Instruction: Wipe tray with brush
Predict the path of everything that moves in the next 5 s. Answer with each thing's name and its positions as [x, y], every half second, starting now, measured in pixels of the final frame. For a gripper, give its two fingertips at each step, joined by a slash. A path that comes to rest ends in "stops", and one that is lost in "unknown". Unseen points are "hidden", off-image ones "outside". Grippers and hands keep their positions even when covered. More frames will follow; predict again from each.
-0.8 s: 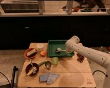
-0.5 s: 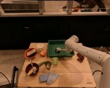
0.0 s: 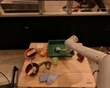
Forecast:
white dish brush with black bristles: [63, 50] [65, 49] [66, 47] [64, 47] [63, 50] [65, 49] [64, 47] [63, 48] [63, 50] [65, 51] [65, 50]
robot's right gripper: [68, 50]/[68, 50] [70, 50]/[70, 49] [72, 48]/[72, 47] [68, 48]/[68, 47] [68, 50]/[68, 49] [72, 49]/[72, 49] [70, 46]/[70, 46] [66, 47]/[66, 47] [67, 50]/[67, 50] [71, 51]/[71, 50] [73, 49]/[73, 49]

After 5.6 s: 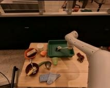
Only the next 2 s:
white dish brush with black bristles: [64, 48] [62, 50] [64, 51] [66, 50] [67, 49]
robot's right gripper: [70, 48]/[70, 47] [68, 50]/[67, 49] [71, 51]/[71, 50] [73, 50]/[73, 50] [73, 49]/[73, 48]

